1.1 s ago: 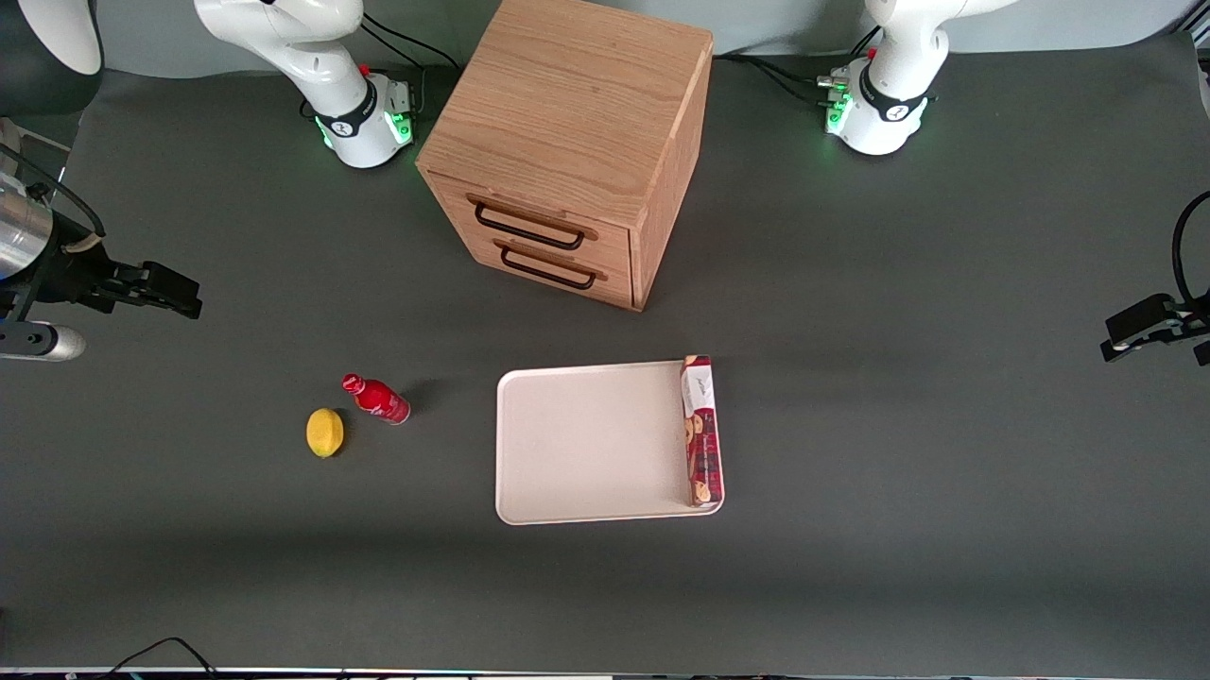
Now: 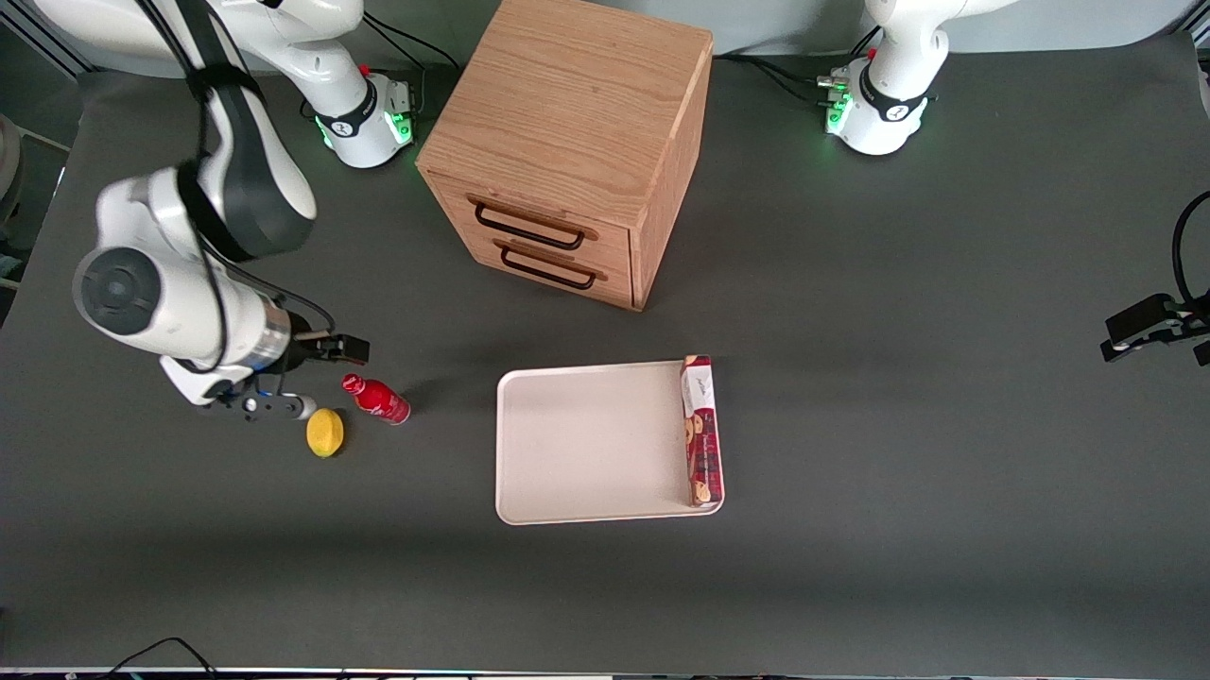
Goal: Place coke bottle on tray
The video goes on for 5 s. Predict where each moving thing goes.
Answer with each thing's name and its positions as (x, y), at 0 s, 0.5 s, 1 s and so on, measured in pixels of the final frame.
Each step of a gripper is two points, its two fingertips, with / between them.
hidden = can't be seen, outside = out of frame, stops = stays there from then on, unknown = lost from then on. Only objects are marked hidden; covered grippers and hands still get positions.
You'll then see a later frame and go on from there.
red coke bottle: (378, 399) (378, 399) (376, 399) (360, 392) (343, 358) (454, 356) (517, 398) (535, 419) stops
gripper: (300, 357)/(360, 358) (334, 378)/(376, 379) (351, 378)/(367, 378) (327, 375)/(345, 376) (294, 315)/(316, 315) (434, 309)/(455, 311) (505, 376)/(523, 381) (520, 394)/(540, 399) (473, 386)/(532, 403) (278, 317)/(353, 326) (129, 290)/(201, 294)

